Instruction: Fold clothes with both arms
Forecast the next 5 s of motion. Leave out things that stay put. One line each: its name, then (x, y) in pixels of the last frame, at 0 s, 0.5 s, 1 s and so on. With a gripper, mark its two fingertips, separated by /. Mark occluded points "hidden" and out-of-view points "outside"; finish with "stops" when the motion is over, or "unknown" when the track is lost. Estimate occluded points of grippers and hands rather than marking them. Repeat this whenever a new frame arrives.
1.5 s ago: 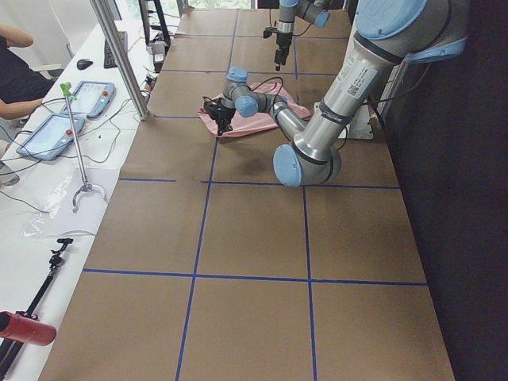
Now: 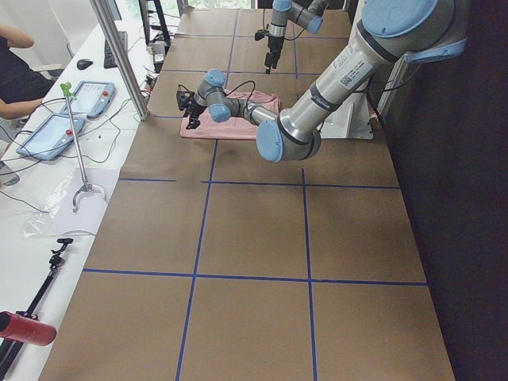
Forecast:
robot's left gripper: (188, 129)/(186, 119) (219, 130)/(213, 115) (271, 129)/(261, 116) (284, 136)/(272, 126) (286, 142)/(274, 133) (288, 143)/(277, 134) (286, 141)/(280, 137) (283, 138)/(283, 138) (281, 135)/(281, 135) stops
robot's right gripper: (268, 75)/(274, 70) (267, 74)/(273, 69) (267, 74)/(273, 69) (267, 74)/(273, 69) (266, 74)/(272, 69) (266, 73)/(272, 68) (266, 73)/(272, 68) (265, 72)/(271, 68) (268, 77)/(274, 72) (271, 94)/(278, 88) (268, 103)/(277, 96)

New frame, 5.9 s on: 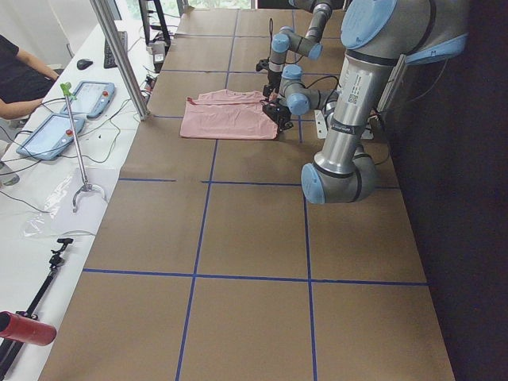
robot's left gripper: (279, 133)/(279, 133) (279, 133)/(279, 133) (279, 133)/(279, 133) (279, 133)/(279, 133) (279, 132)/(279, 132) (292, 122)/(292, 122) (307, 119)/(307, 119) (281, 119)/(281, 119) (261, 123)/(261, 122) (240, 122)/(240, 122) (206, 136)/(204, 132)
robot's right gripper: (268, 102)/(277, 94) (268, 102)/(277, 95) (271, 102)/(275, 99) (272, 101)/(273, 100) (271, 99)/(272, 98) (281, 93)/(281, 93) (290, 91)/(291, 90) (275, 88)/(275, 88) (251, 87)/(252, 86) (231, 92)/(232, 91) (206, 96)/(209, 94)

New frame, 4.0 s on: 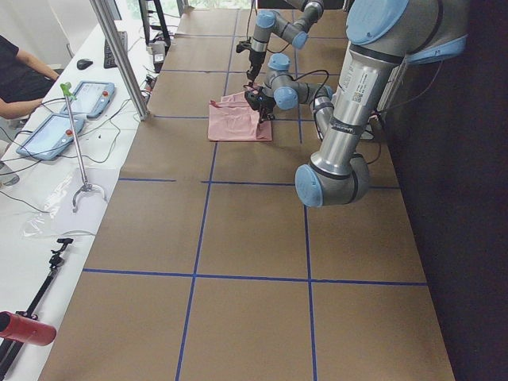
pink shirt: (240, 118) (235, 117) (231, 117) stops
robot's left gripper: (261, 123)/(260, 122) (239, 123)/(239, 122) (206, 136)/(204, 131) (202, 139)/(195, 124) (198, 140)/(195, 123) (183, 163)/(189, 145) (183, 223)/(201, 203) (195, 267)/(211, 243) (200, 274)/(214, 249) stops
robot's right gripper: (251, 87)/(251, 86) (231, 92)/(231, 91) (206, 95)/(208, 94) (192, 84)/(202, 79) (191, 59)/(198, 52) (212, 21)/(213, 12) (237, 3)/outside (244, 3)/outside (250, 5)/outside stops

